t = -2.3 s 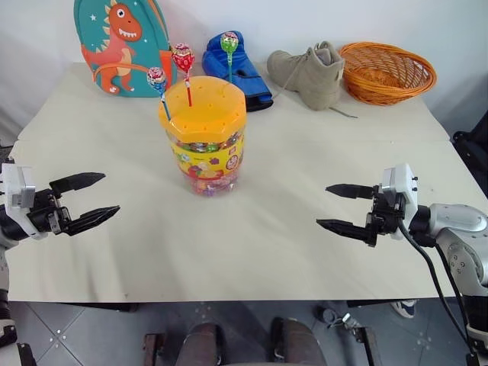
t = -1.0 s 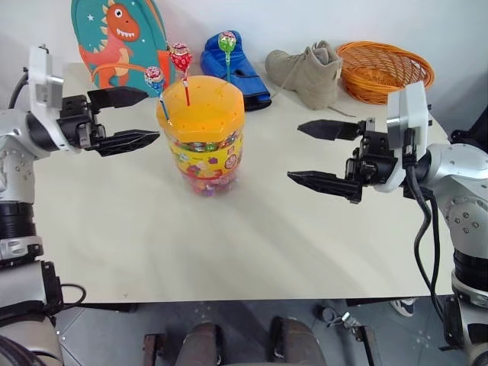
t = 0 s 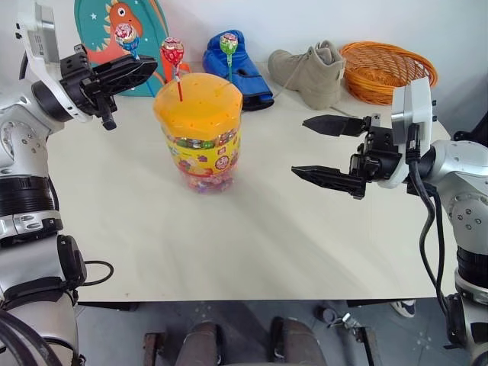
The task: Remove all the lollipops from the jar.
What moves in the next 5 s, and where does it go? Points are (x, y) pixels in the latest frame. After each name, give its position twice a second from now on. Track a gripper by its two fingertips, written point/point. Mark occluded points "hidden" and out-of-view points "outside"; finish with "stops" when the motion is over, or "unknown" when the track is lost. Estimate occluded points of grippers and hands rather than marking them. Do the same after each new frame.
blue lollipop: (133, 50) (105, 107) (104, 190) (112, 208) (112, 208) (112, 208) (112, 208) (111, 209) (108, 209) (109, 209) (120, 205)
red lollipop: (175, 59) (170, 59) (172, 58) (168, 58) (167, 57) (166, 56) (165, 51) (157, 32) (100, 93) (77, 173) (83, 206)
left gripper: (155, 59)/(158, 64) (122, 115)/(125, 118) (114, 194)/(116, 197) (129, 187)/(133, 194) (153, 130)/(161, 146) (177, 73)/(190, 97) (192, 61)/(200, 75) (187, 47)/(190, 52) (127, 106)/(129, 110) (96, 185)/(98, 187) (103, 210)/(104, 213)
right gripper: (302, 123)/(291, 169) (301, 137)/(295, 182) (290, 166)/(290, 210) (289, 171)/(288, 215) (297, 148)/(293, 193) (306, 124)/(297, 171) (318, 91)/(306, 141) (324, 77)/(310, 125) (324, 75)/(312, 120) (309, 121)/(305, 164) (301, 170)/(303, 213)

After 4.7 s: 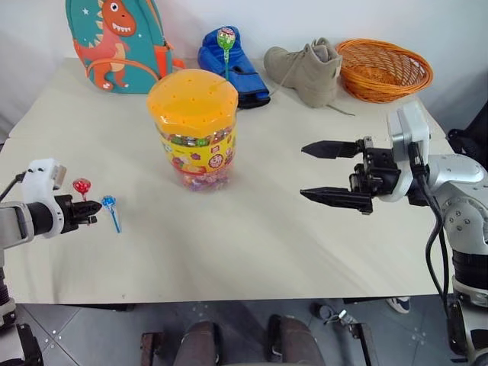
blue lollipop: (111, 208) (125, 203) (129, 200) (125, 201) (115, 205) (111, 207) (104, 211) (102, 212) (100, 213) (109, 208) hidden
red lollipop: (83, 192) (79, 209) (63, 205) (58, 205) (47, 211) (40, 215) (31, 220) (30, 222) (27, 223) (40, 216) hidden
green lollipop: (226, 46) (228, 46) (226, 46) (222, 45) (210, 45) (204, 46) (194, 47) (192, 47) (183, 21) (261, 4) (320, 158)
left gripper: (101, 204)/(102, 206) (104, 210)/(105, 212) (104, 180)/(107, 188) (108, 98)/(116, 127) (100, 52)/(109, 95) (88, 75)/(101, 114) (79, 73)/(95, 113) (72, 79)/(91, 118) (72, 83)/(91, 122) (122, 109)/(130, 160) (198, 165)/(195, 213)
right gripper: (300, 149)/(300, 191) (301, 176)/(305, 220) (297, 163)/(302, 210) (292, 103)/(282, 141) (275, 66)/(256, 93) (241, 61)/(220, 78) (210, 54)/(185, 67) (187, 50)/(167, 60) (173, 23)/(169, 27) (258, 0)/(254, 0) (314, 157)/(311, 160)

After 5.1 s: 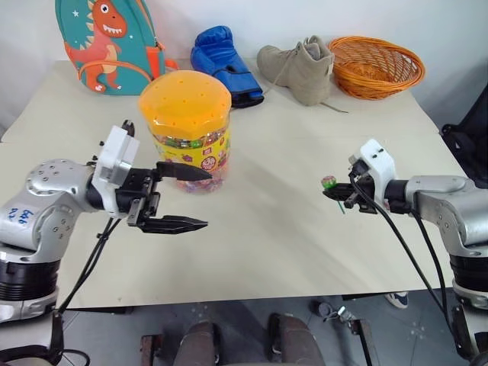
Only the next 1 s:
green lollipop: (332, 189) (332, 191) (334, 201)
left gripper: (213, 176)/(208, 223) (219, 162)/(218, 210) (188, 162)/(192, 201)
right gripper: (325, 188)/(323, 192) (335, 191)/(320, 202) (317, 161)/(308, 197)

